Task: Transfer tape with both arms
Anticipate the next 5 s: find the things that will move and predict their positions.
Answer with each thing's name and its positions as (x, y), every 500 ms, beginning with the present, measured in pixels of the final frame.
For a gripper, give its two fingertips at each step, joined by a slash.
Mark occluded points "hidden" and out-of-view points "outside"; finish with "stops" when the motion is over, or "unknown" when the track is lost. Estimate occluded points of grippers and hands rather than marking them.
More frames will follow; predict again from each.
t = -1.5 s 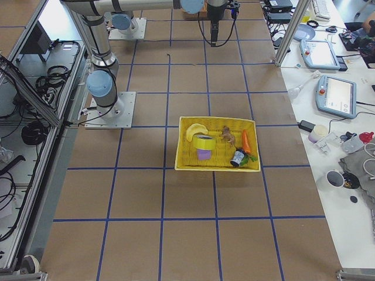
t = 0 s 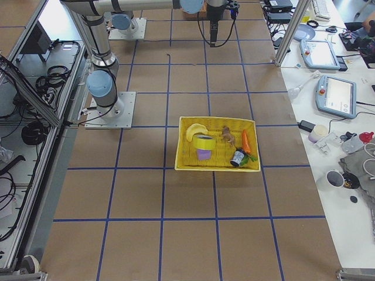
yellow tape roll: (204, 142) (204, 142) (204, 142) (204, 142) (204, 142) (204, 142) (204, 142) (204, 142) (203, 142) (206, 135) (213, 120)
robot's right gripper: (213, 35)/(213, 47) (212, 35)/(212, 47) (212, 35)/(212, 47) (213, 35)/(212, 47) (213, 37)/(213, 48) (212, 52)/(215, 64) (209, 99)/(213, 110) (207, 130)/(210, 140) (207, 137)/(210, 145) (207, 143)/(208, 146) (214, 130)/(215, 133)

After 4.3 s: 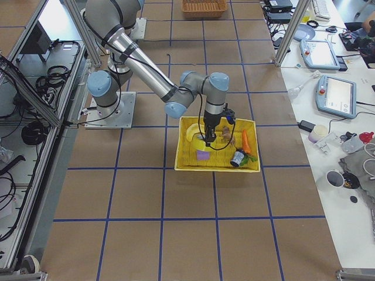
yellow tape roll: (203, 142) (210, 126) (217, 109) (228, 71) (219, 63) (211, 59) (208, 60) (205, 62) stops
robot's left gripper: outside outside outside outside outside outside outside outside outside outside/(204, 7) (204, 20)/(207, 28)
robot's right gripper: (207, 143)/(208, 146) (209, 139)/(210, 142) (224, 109)/(226, 112) (233, 73)/(234, 76) (224, 61)/(225, 63) (211, 60)/(211, 62) (207, 63)/(207, 65) (210, 56)/(212, 65) (217, 46)/(218, 58) (208, 34)/(209, 46) (204, 30)/(204, 42)

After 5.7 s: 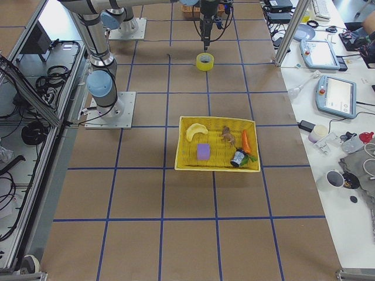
yellow tape roll: (204, 62) (204, 62) (206, 60) (207, 57) (208, 53) (206, 33) (204, 13) hidden hidden hidden hidden
robot's left gripper: (203, 41)/(206, 49) (205, 49)/(208, 57) (204, 53)/(206, 59) (207, 53)/(207, 55) (208, 45)/(208, 47) (210, 21)/(210, 23) (208, 2)/(207, 3) outside outside outside/(207, 1) outside

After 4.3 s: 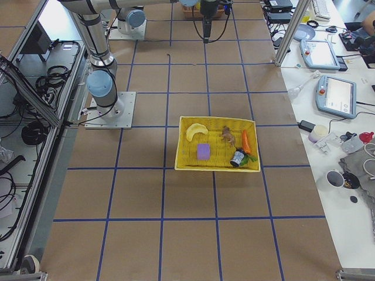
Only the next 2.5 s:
robot's left gripper: outside outside/(208, 1) outside outside/(214, 5) outside/(205, 6) outside/(202, 3)

